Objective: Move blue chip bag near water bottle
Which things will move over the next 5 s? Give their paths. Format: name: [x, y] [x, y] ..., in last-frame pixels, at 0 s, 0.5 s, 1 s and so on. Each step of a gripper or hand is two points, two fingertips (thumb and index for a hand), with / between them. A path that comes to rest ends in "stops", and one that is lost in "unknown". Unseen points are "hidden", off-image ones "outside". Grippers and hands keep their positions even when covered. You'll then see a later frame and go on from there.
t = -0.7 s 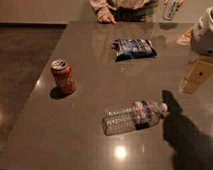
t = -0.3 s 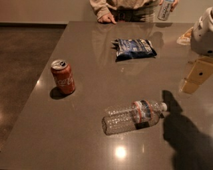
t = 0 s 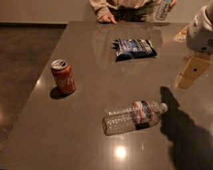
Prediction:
blue chip bag: [134, 49] [134, 49] [134, 49] [134, 49] [134, 49] [134, 49] [133, 49] [131, 49] [127, 49] [132, 55] [136, 65]
white drink can: [164, 9] [172, 5] [170, 4] [161, 5] [155, 5] [154, 4] [153, 4] [152, 3] [150, 2] [150, 1] [146, 1]
robot gripper: [179, 91]/[175, 39] [167, 82]/[168, 36] [159, 74]/[163, 34] [154, 68]/[161, 34] [149, 65]/[158, 36] [143, 64]/[151, 38] [138, 61]/[145, 40] [136, 57]/[141, 43] [139, 53]/[140, 46] [145, 54]/[145, 49] [151, 60]/[150, 55]
hand on the right: [158, 4]/[171, 5] [166, 1]/[179, 3] [164, 0]/[177, 2] [156, 1]/[168, 3] [150, 0]/[161, 3] [149, 0]/[160, 2] [148, 0]/[159, 2] [147, 0]/[157, 2] [146, 0]/[156, 1] [145, 0]/[155, 1] [141, 0]/[151, 1]

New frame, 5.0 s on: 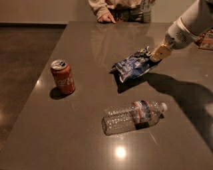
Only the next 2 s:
blue chip bag: [136, 65] [142, 79] [144, 85] [145, 89] [146, 92]
clear plastic water bottle: [134, 116] [134, 117] [136, 122] [139, 128] [142, 134]
white drink can: [146, 1] [132, 1] hidden hidden hidden
robot gripper: [151, 60]/[150, 55] [160, 75]/[159, 70] [164, 82]/[162, 77] [165, 85]/[163, 81] [166, 89]/[165, 84]
hand on the left: [115, 23]/[110, 22] [113, 9]/[112, 13] outside outside outside

